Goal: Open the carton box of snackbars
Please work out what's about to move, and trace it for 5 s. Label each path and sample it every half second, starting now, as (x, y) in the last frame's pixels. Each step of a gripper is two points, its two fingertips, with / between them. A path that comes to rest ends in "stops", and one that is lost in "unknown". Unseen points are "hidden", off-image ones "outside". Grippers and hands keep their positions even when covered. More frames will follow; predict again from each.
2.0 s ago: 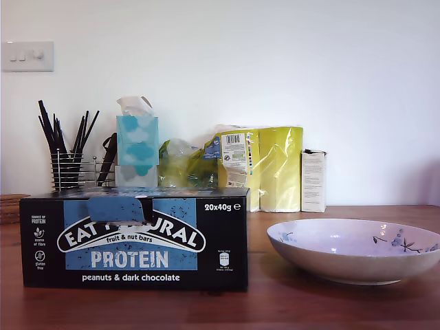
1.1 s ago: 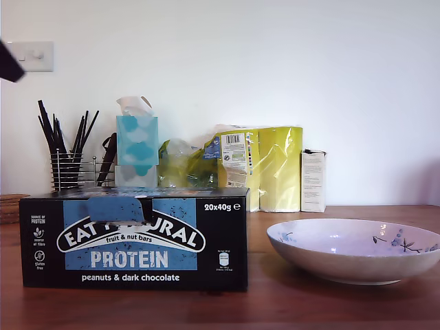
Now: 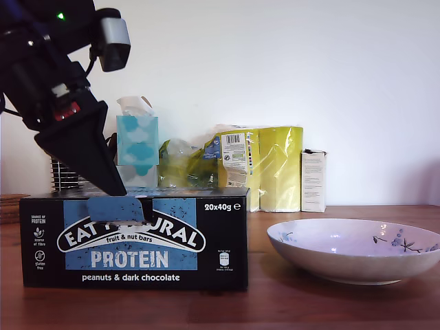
black and blue snack bar carton: (135, 239) (135, 239) (135, 239) (135, 239) (135, 239) (135, 239) (135, 239) (135, 239) (136, 238) (141, 235) (146, 228)
left gripper: (120, 195)/(124, 192) (113, 221)/(118, 217) (108, 248)/(113, 244) (101, 234)/(107, 231) (112, 165)/(118, 159) (121, 180)/(129, 159) (127, 203)/(133, 175) (131, 210)/(135, 181) (134, 214)/(138, 185) (136, 212)/(136, 186) (138, 192)/(142, 168)

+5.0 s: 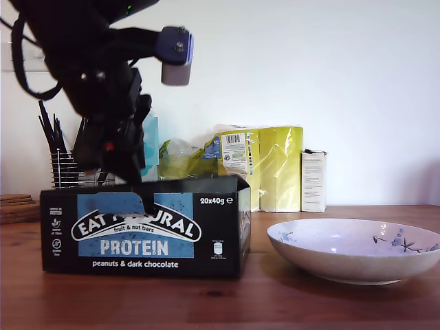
black and blue snack bar carton: (146, 228) (154, 221) (154, 219) (154, 219) (154, 219) (154, 219) (156, 209) (157, 196) (159, 190) (161, 186) (161, 195)
left gripper: (138, 192)/(142, 168) (154, 121)/(157, 118) (146, 113)/(151, 110) (141, 141)/(146, 137) (159, 187)/(163, 182) (165, 209)/(169, 205) (167, 187)/(172, 180) (169, 156)/(175, 146) (146, 131)/(151, 121) (167, 136)/(172, 128) (190, 141)/(195, 133)

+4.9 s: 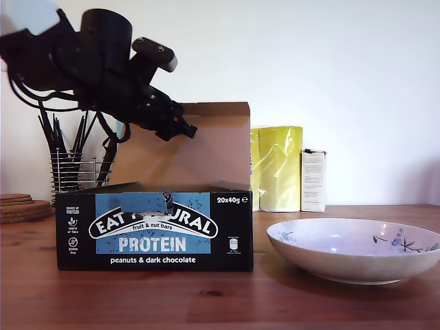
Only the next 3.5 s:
black and blue snack bar carton: (162, 192) (159, 210) (155, 227) (155, 225) (158, 210) stops
left gripper: (190, 136)/(195, 129) (190, 162)/(195, 150) (192, 189)/(195, 184) (190, 184)/(194, 181) (188, 151)/(191, 147) (144, 108)/(150, 104) (90, 78)/(95, 72) (35, 48)/(40, 41)
right gripper: outside outside (340, 6)/(335, 0) (339, 8)/(334, 1) (354, 19)/(349, 11) (365, 16)/(361, 9) (383, 15)/(378, 7) (400, 14)/(395, 4)

